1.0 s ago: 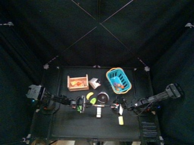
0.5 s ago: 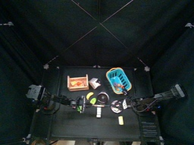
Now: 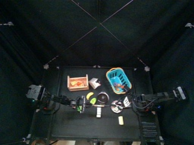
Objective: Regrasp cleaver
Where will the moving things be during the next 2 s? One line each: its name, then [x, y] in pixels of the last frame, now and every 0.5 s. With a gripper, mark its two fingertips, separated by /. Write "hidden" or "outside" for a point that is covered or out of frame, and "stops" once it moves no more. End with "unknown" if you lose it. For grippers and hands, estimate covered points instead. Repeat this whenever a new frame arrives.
right gripper: [111, 105]/[115, 102] [110, 106]/[112, 104] [108, 107]/[109, 104] [107, 108]/[107, 104] [105, 107]/[106, 105]

